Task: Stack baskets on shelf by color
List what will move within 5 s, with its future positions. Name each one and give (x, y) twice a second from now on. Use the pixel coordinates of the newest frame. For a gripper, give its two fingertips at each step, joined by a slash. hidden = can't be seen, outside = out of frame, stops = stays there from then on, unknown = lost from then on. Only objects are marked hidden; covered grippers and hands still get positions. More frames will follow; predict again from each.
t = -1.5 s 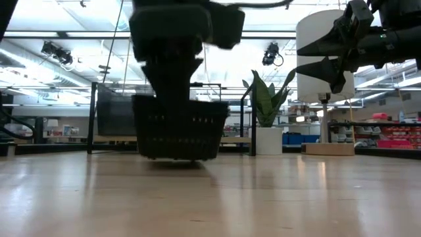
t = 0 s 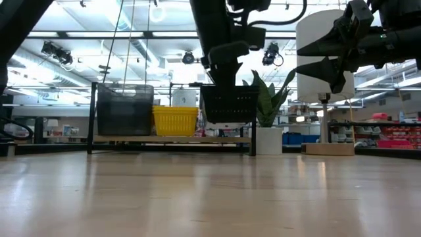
black plastic basket: (229, 104) (228, 107) (226, 111) (224, 116) (221, 121) stops
robot's left gripper: (231, 104)/(232, 104) (232, 107)/(232, 107) (230, 109)/(231, 110) (222, 120)/(223, 121) (223, 120)/(223, 121) (219, 118)/(220, 120) (220, 111)/(221, 115) (222, 60)/(224, 61) (178, 44)/(179, 42) (141, 10)/(141, 5) (124, 33)/(123, 27)

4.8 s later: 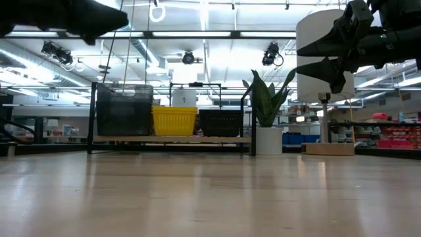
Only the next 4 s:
robot's left gripper: (130, 20)/(128, 15) (122, 38)/(121, 33) (122, 38)/(121, 34) (122, 45)/(121, 42) (111, 29)/(107, 24) (94, 24)/(85, 13) stops
robot's right gripper: (297, 54)/(295, 69) (305, 74)/(304, 87) (323, 82)/(319, 94) (327, 51)/(322, 67) stops

